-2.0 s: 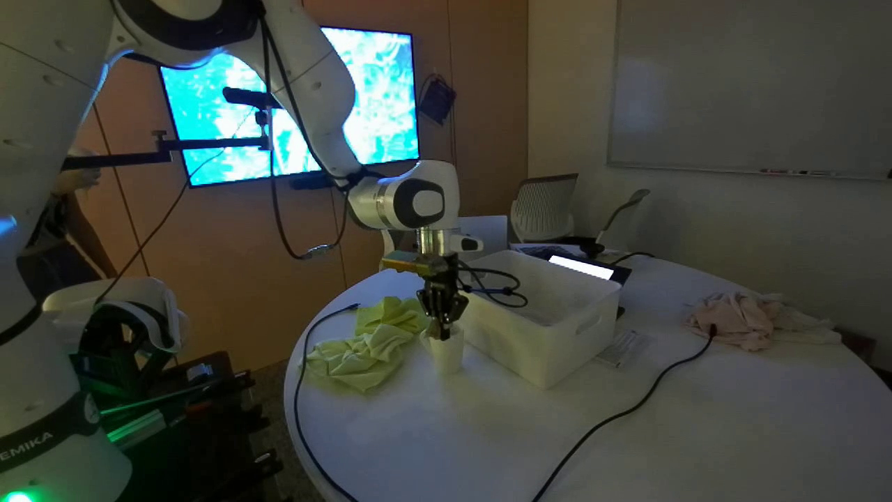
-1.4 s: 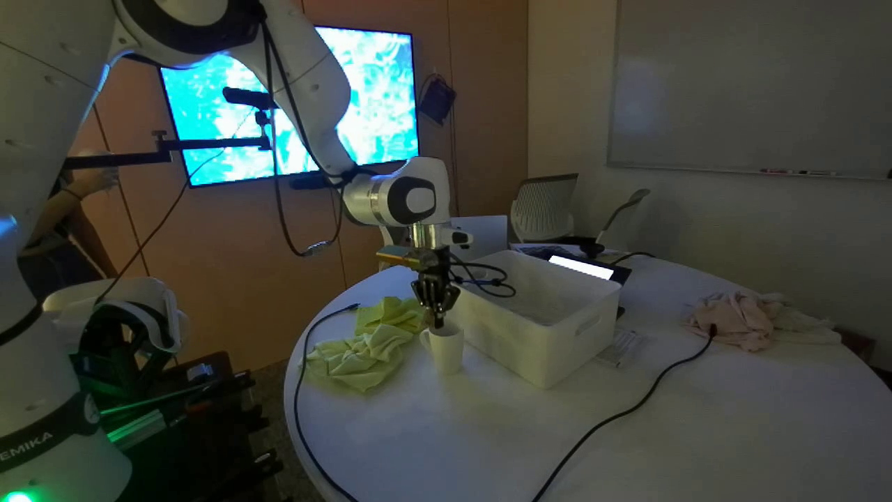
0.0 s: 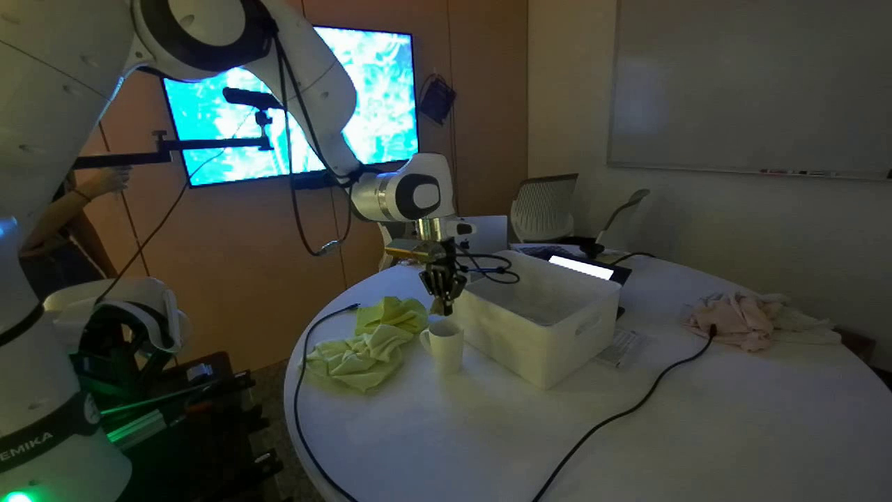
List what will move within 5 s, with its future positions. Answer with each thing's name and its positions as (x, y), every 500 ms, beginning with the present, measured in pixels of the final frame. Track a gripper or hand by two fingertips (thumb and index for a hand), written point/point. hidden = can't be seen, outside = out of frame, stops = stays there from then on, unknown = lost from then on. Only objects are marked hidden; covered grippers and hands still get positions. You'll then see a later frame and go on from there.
human hand on the left: (125, 167)/(130, 176) (128, 167)/(132, 176) (116, 167)/(120, 176) outside outside outside outside outside (82, 188)/(86, 198) (85, 193)/(89, 201) (81, 199)/(85, 208)
gripper: (449, 314)/(445, 313) (454, 316)/(449, 314) (465, 315)/(447, 310) (463, 313)/(436, 306) (425, 324)/(400, 313) (395, 348)/(372, 333) (369, 363)/(350, 342) (357, 356)/(340, 334) (354, 371)/(338, 347) (354, 381)/(340, 357) (363, 387)/(350, 365)

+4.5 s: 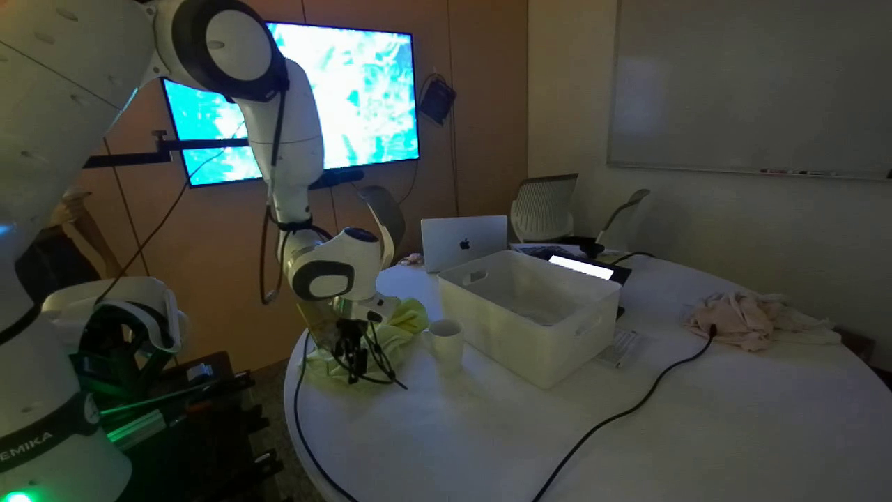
light green cloth: (362, 356) (362, 357) (365, 354) (372, 354) (381, 359) (391, 330) (397, 319) (392, 336) (392, 370) (392, 392) (390, 393)
human hand on the left: (85, 192)/(89, 201) (81, 199)/(85, 207) outside outside (24, 93)/(29, 105) (26, 92)/(31, 106) (48, 106)/(56, 117) (64, 147)/(73, 159) (75, 172)/(81, 184) (76, 178)/(81, 188) (70, 177)/(74, 186)
gripper: (353, 380)/(339, 357) (363, 387)/(350, 364) (366, 380)/(361, 370) (379, 370)/(378, 367) (394, 337)/(392, 334) (403, 289)/(401, 286) (410, 275)/(409, 273) (397, 290)/(395, 289) (403, 342)/(402, 340) (389, 365)/(387, 363) (388, 364)/(380, 352)

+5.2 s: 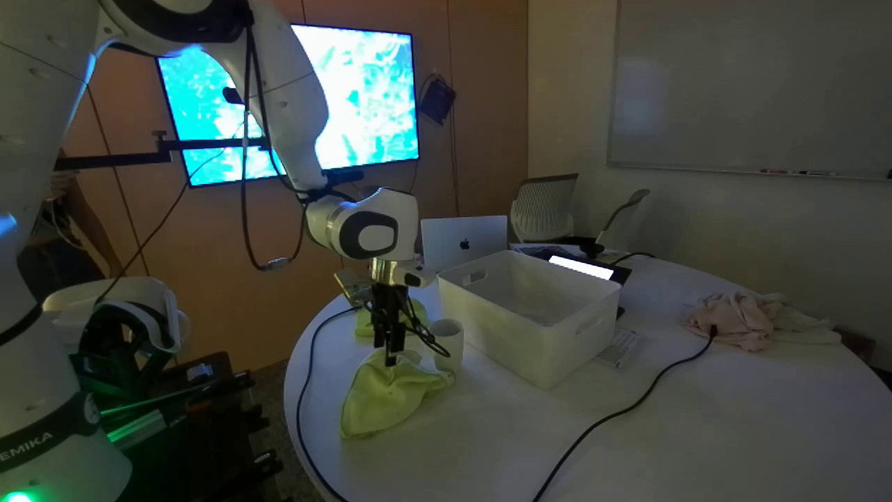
light green cloth: (390, 393) (390, 393) (392, 395) (395, 399) (405, 409) (418, 423) (424, 431) (428, 438) stops
gripper: (391, 364)/(380, 348) (393, 369)/(380, 349) (390, 375)/(382, 363) (394, 376)/(393, 374) (428, 388)/(426, 384) (449, 413)/(449, 408) (451, 431)/(453, 416) (441, 426)/(448, 393) (399, 421)/(409, 387) (395, 436)/(403, 397) (409, 450)/(412, 408)

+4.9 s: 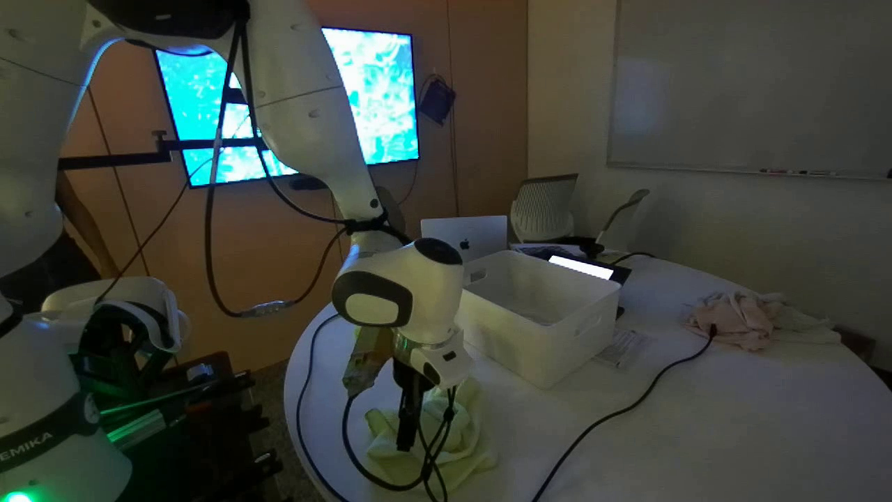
gripper: (404, 447)/(409, 406) (426, 456)/(425, 413) (441, 469)/(439, 422) (445, 475)/(442, 427) (435, 482)/(433, 433) (426, 477)/(423, 430) (428, 469)/(425, 422) (430, 461)/(426, 416) (424, 455)/(420, 415) (421, 448)/(419, 432) (419, 452)/(419, 448)

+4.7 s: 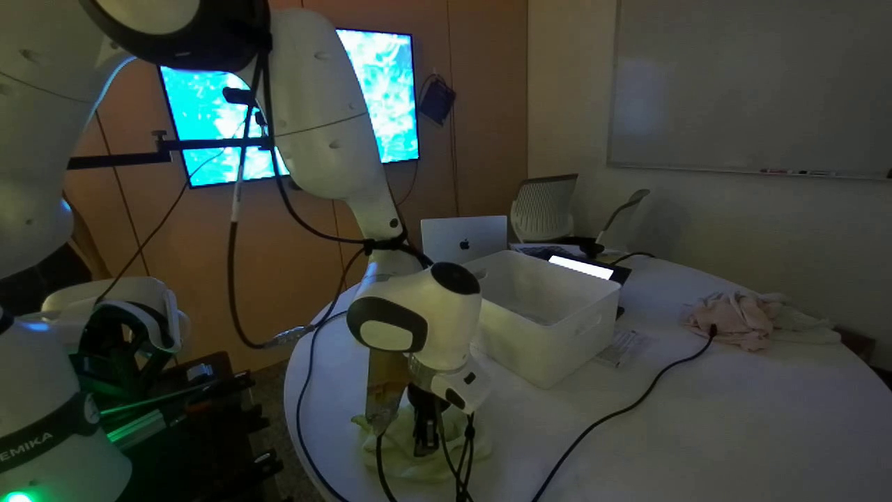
light green cloth: (421, 438) (421, 433) (420, 425) (414, 402) (414, 392) (413, 382) (401, 368) (392, 347) (399, 324) (426, 297) (444, 284)
dark red tape roll: hidden hidden hidden hidden hidden (420, 390) (406, 383) (388, 367) (379, 357) (394, 351) (409, 350)
human hand on the left: outside outside outside outside outside (59, 128)/(70, 134) (70, 112)/(86, 117) (74, 94)/(91, 98) (74, 77)/(92, 81) (68, 60)/(88, 67) (74, 41)/(93, 53)
gripper: (420, 454)/(418, 436) (421, 449)/(421, 448) (416, 412)/(416, 412) (404, 372)/(403, 371) (403, 337)/(403, 336) (393, 306)/(393, 305) (378, 283)/(378, 283) (384, 253)/(383, 253) (411, 226)/(411, 225) (440, 204)/(440, 204) (456, 190)/(456, 190)

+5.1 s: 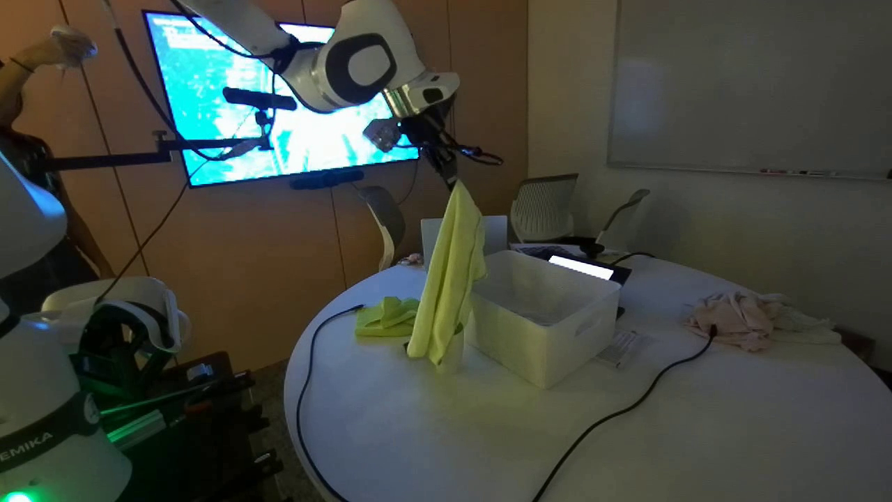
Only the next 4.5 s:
light green cloth: (447, 282) (439, 283) (428, 272) (459, 250) (480, 233) (498, 227) (498, 233) (505, 223) (508, 263) (515, 300)
human hand on the left: (77, 36)/(95, 49) (79, 19)/(96, 34) (108, 7)/(124, 20) (154, 3)/(168, 9) outside outside outside outside outside outside
human hand on the right: outside outside outside (184, 290)/(191, 296) (188, 290)/(195, 295) (198, 288)/(205, 294) (205, 286)/(211, 292) (208, 286)/(215, 291) (210, 285)/(217, 290) (197, 288)/(205, 295)
gripper: (456, 190)/(456, 190) (436, 197)/(436, 197) (417, 153)/(417, 154) (446, 129)/(445, 130) (475, 123)/(475, 123) (489, 124)/(489, 124) (493, 133)/(492, 133) (505, 123)/(505, 123) (501, 163)/(500, 162) (494, 177)/(488, 174)

